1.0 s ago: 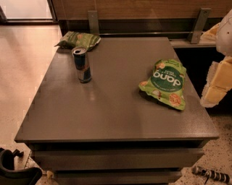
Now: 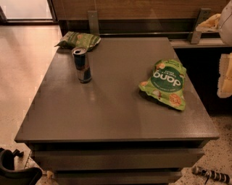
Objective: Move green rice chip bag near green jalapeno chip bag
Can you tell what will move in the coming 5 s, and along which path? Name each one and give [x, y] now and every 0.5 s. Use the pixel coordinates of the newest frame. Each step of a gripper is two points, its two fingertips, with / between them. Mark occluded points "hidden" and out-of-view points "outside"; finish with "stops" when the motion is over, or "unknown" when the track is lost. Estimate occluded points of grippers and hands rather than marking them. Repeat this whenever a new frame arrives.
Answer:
green Dang rice chip bag: [166, 84] [166, 84] [166, 84] [166, 84] [166, 84] [165, 84] [165, 85] [165, 84] [166, 84] [164, 78] [162, 72]
robot gripper: [196, 29]/[223, 96] [186, 31]/[215, 93] [176, 33]/[206, 90] [168, 36]/[198, 89] [162, 42]/[191, 91] [155, 51]/[184, 95] [146, 67]/[176, 101] [149, 74]/[174, 100] [152, 77]/[174, 99] [153, 69]/[170, 90] [154, 61]/[167, 80]

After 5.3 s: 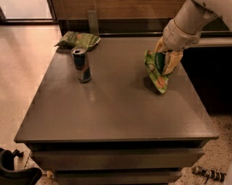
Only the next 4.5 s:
green Dang rice chip bag: [160, 68] [158, 52] [155, 35] [149, 25] [137, 33] [133, 35] [123, 40] [111, 44] [106, 43] [104, 43]
robot gripper: [154, 56]/[164, 74] [154, 40]/[162, 58] [153, 24]/[160, 41] [150, 14]/[154, 32] [139, 22]/[141, 39] [136, 24]/[138, 41] [126, 29]/[128, 45] [113, 33]/[115, 49] [108, 32]/[110, 48] [105, 32]/[108, 48]

